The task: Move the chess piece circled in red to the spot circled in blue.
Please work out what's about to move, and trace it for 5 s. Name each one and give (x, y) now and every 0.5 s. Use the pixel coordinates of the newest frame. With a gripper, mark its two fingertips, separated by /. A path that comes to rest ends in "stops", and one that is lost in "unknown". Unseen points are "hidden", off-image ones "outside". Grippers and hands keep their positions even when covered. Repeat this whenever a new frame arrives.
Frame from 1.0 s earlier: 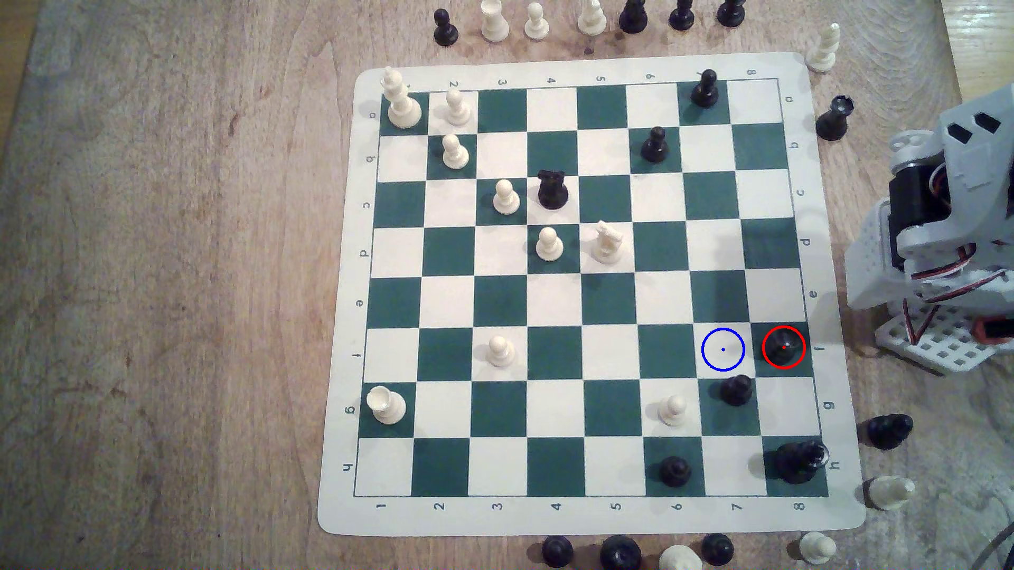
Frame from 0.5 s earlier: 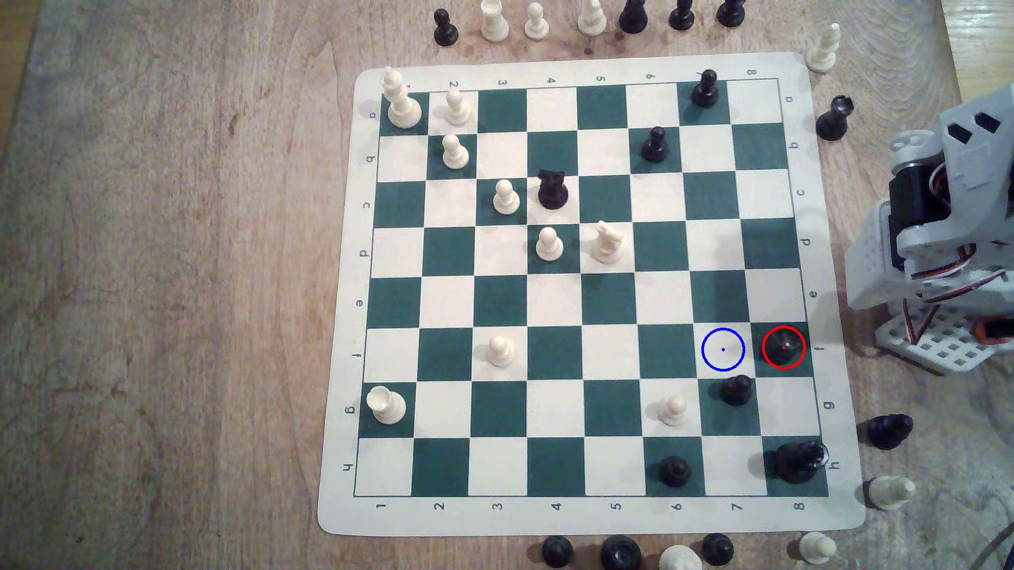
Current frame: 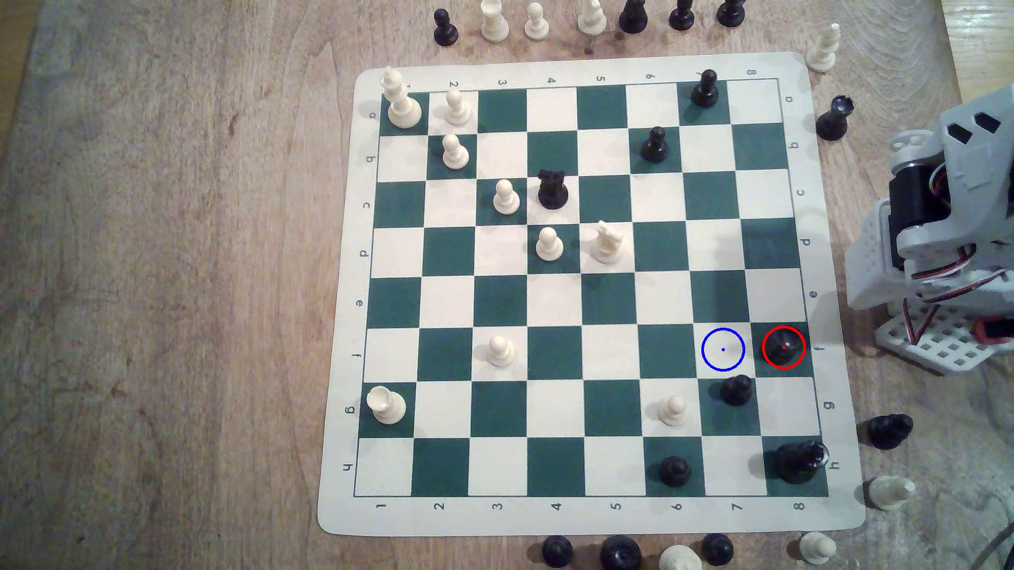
black chess piece: (783, 345) (783, 345) (783, 345) (783, 345) (783, 345) (783, 345) (783, 345) (783, 345) (783, 345) (784, 344) (763, 337)
gripper: outside outside (595, 187)/(595, 187) (733, 274)/(747, 277) (790, 295)/(824, 291) (794, 323)/(834, 311) (785, 331)/(820, 320) (782, 340)/(808, 332) (784, 343)/(801, 337) (806, 335)/(819, 331) (772, 332)/(786, 328)

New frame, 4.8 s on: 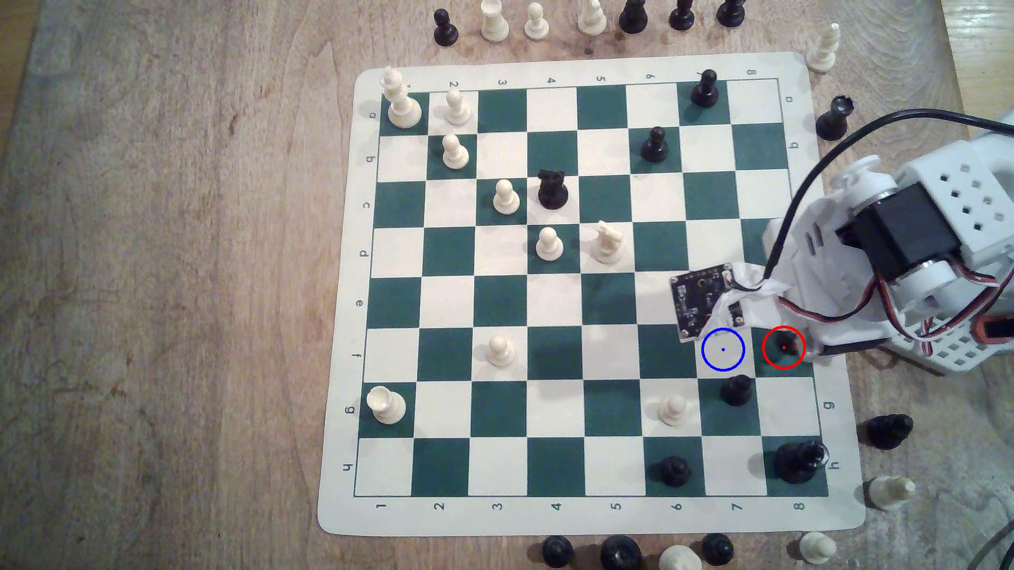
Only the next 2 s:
black chess piece: (786, 339) (729, 334) (727, 338) stops
gripper: (798, 333)/(812, 328) (735, 330)/(749, 326) (716, 340)/(730, 336) (714, 341)/(728, 337) (724, 342)/(737, 338)

